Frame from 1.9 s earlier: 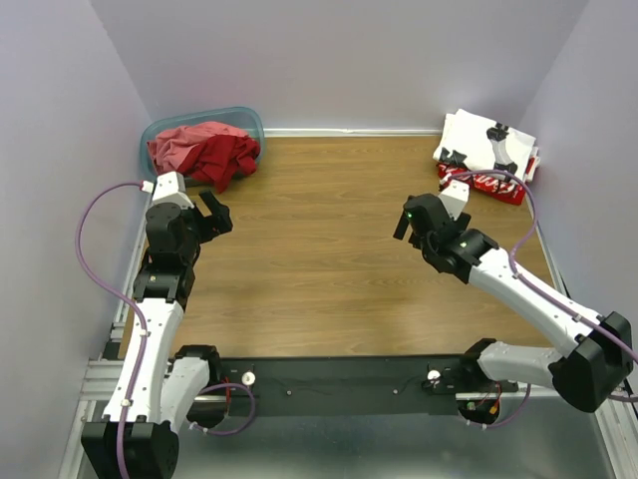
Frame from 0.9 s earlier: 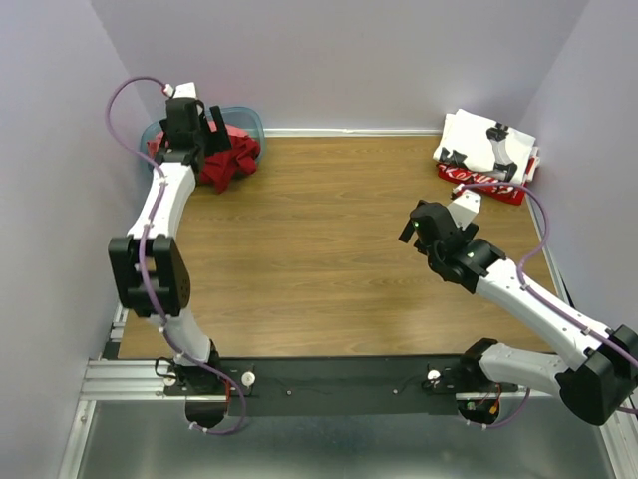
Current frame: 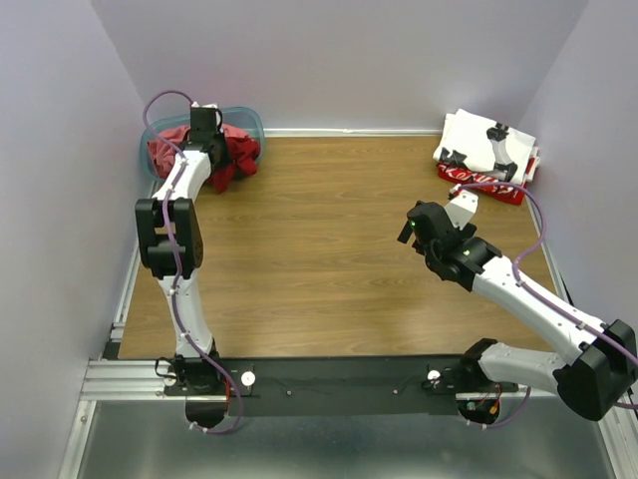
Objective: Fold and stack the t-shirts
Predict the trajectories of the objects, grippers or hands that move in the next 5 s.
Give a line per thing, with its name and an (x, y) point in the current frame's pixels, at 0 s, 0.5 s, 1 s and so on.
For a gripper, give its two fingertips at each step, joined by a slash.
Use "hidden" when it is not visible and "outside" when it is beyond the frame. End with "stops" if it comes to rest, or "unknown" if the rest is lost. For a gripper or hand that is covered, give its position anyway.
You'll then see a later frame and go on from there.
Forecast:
dark red t-shirt: (220, 160) (232, 140) (289, 188) (345, 268) (347, 282) (347, 282) (346, 282) (344, 274) (336, 207) (344, 245) (355, 290)
robot's left gripper: (222, 162)/(222, 162) (213, 81)/(213, 81) (298, 98)/(298, 98) (268, 161)/(289, 167) (262, 234)/(288, 231) (273, 275)/(296, 271) (287, 285)/(305, 281) (299, 275)/(299, 275) (246, 145)/(246, 145) (235, 146)/(235, 146) (262, 207)/(286, 207)
robot's right gripper: (411, 229)/(442, 243) (409, 229)/(441, 242) (419, 219)/(450, 234) (423, 225)/(454, 241) (408, 267)/(438, 281) (404, 286)/(432, 300) (401, 283)/(421, 294) (409, 276)/(409, 276) (448, 180)/(448, 180) (464, 180)/(464, 180) (416, 244)/(437, 251)

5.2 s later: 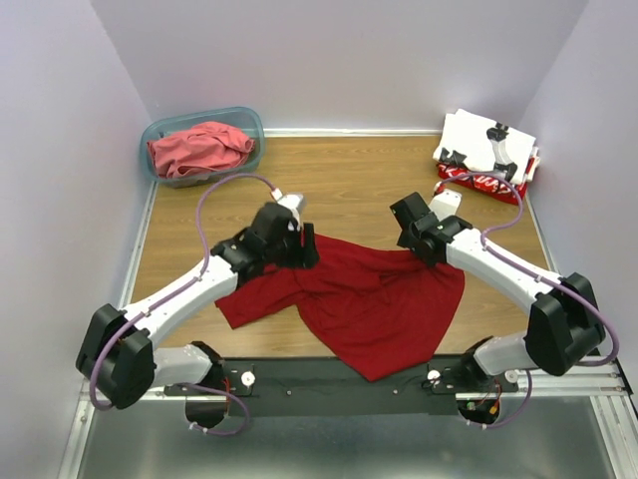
dark red t-shirt: (359, 295) (359, 295) (359, 295) (359, 295) (359, 295) (358, 295) (355, 289) (346, 275) stops
robot's left gripper: (298, 254)/(318, 257) (324, 312)/(336, 315) (324, 320)/(334, 323) (320, 319)/(329, 321) (324, 320)/(332, 322) (329, 323)/(329, 323) (334, 269)/(334, 269) (305, 276)/(305, 276) (308, 275)/(308, 275) (310, 272)/(310, 272) (307, 266)/(307, 266)
robot's right gripper: (412, 240)/(437, 250) (412, 247)/(435, 258) (416, 249)/(439, 261) (417, 252)/(441, 265) (417, 252)/(441, 265) (418, 252)/(441, 265) (419, 250)/(444, 264) (425, 246)/(450, 260) (427, 244)/(451, 258) (427, 244)/(450, 258) (434, 243)/(457, 258)

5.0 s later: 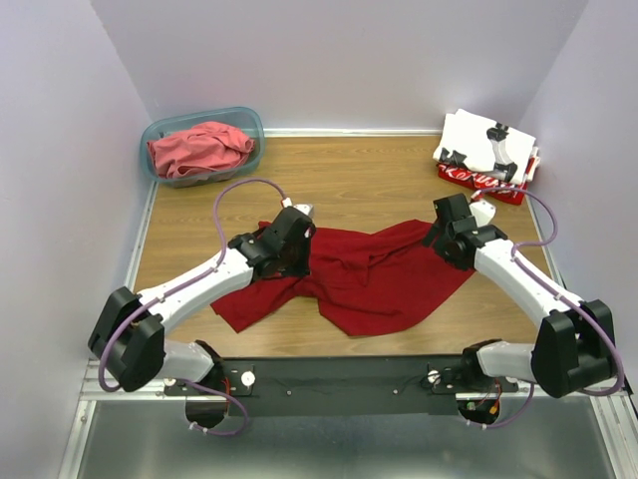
dark red t-shirt: (346, 275) (348, 273) (348, 273) (348, 272) (348, 272) (345, 270) (344, 250) (338, 204) (320, 157) (306, 177) (341, 190)
robot's left gripper: (308, 268)/(308, 268) (292, 233)/(292, 233) (281, 224)/(281, 224) (277, 222)/(277, 222) (276, 222)/(276, 222) (269, 214)/(269, 214) (256, 166)/(256, 166) (212, 60)/(212, 60) (111, 47)/(111, 47) (69, 25)/(69, 25) (192, 32)/(192, 32)
robot's right gripper: (432, 243)/(455, 258) (467, 245)/(488, 262) (475, 253)/(487, 264) (480, 250)/(486, 256) (481, 256)/(482, 256) (479, 259)/(479, 259) (489, 198)/(489, 198) (484, 105)/(484, 105) (528, 63)/(528, 63) (537, 56)/(537, 56) (514, 68)/(514, 68)

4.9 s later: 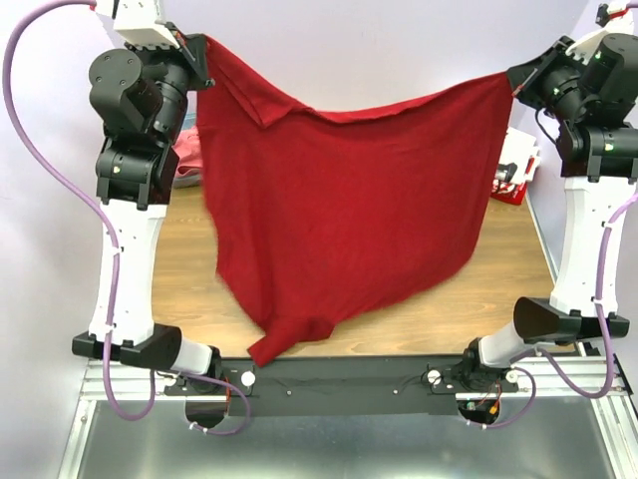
dark red t-shirt: (344, 205) (331, 151) (325, 184) (356, 245) (359, 266) (360, 265) (360, 264) (360, 263) (358, 253) (355, 234) (357, 216)
robot's left gripper: (196, 32)/(196, 32) (139, 57)/(139, 57) (40, 111)/(40, 111) (199, 66)/(199, 66) (277, 73)/(306, 80) (279, 130)/(310, 136) (259, 250)/(288, 246) (261, 263)/(289, 258) (266, 239)/(293, 234) (267, 209)/(294, 206) (268, 171)/(294, 170)
robot's right gripper: (511, 69)/(511, 69) (534, 78)/(534, 78) (589, 77)/(589, 77) (556, 108)/(556, 108) (473, 151)/(491, 161) (458, 147)/(486, 162) (378, 233)/(406, 241) (379, 250)/(407, 260) (380, 240)/(407, 250) (385, 213)/(411, 226) (383, 194)/(408, 205)

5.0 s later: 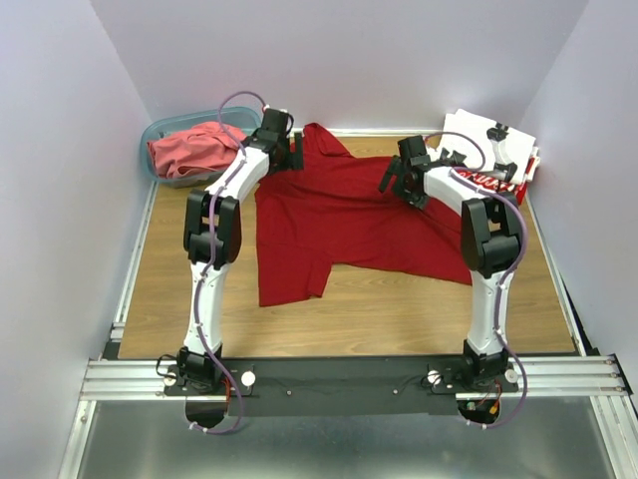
robot's left gripper: (268, 168)/(295, 167) (241, 193)/(272, 187) (240, 263)/(268, 253) (254, 293)/(279, 283) (252, 299)/(274, 288) (253, 300)/(272, 292) (268, 296)/(268, 296) (270, 275)/(270, 275) (274, 253)/(274, 253) (273, 249)/(273, 249) (264, 235)/(264, 235)
robot's right gripper: (383, 193)/(408, 205) (389, 190)/(415, 202) (422, 215)/(448, 231) (432, 218)/(457, 235) (433, 221)/(459, 239) (434, 220)/(459, 238) (437, 220)/(461, 239) (458, 246)/(480, 269) (467, 274)/(482, 291) (477, 280)/(478, 281) (469, 278)/(469, 278)

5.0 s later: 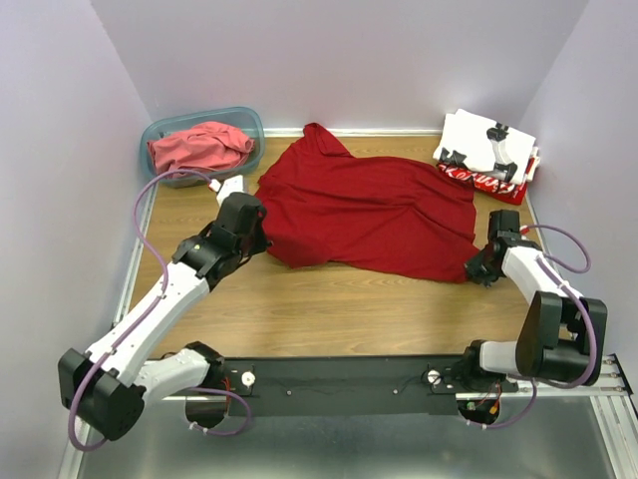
robot's left gripper: (265, 236)/(265, 236) (253, 243)/(253, 243) (244, 246)/(244, 246) (269, 226)/(269, 226) (265, 202)/(265, 202) (269, 185)/(269, 185) (265, 175)/(265, 175) (263, 170)/(272, 167) (245, 206)/(272, 199) (231, 231)/(254, 223) (233, 227)/(251, 221)
robot's right gripper: (469, 278)/(469, 278) (470, 278)/(470, 278) (472, 284)/(472, 284) (465, 276)/(465, 276) (462, 255)/(462, 255) (467, 248)/(467, 248) (474, 243)/(474, 243) (469, 233)/(478, 240) (466, 232)/(490, 250) (469, 258)/(490, 275) (469, 260)/(482, 273)

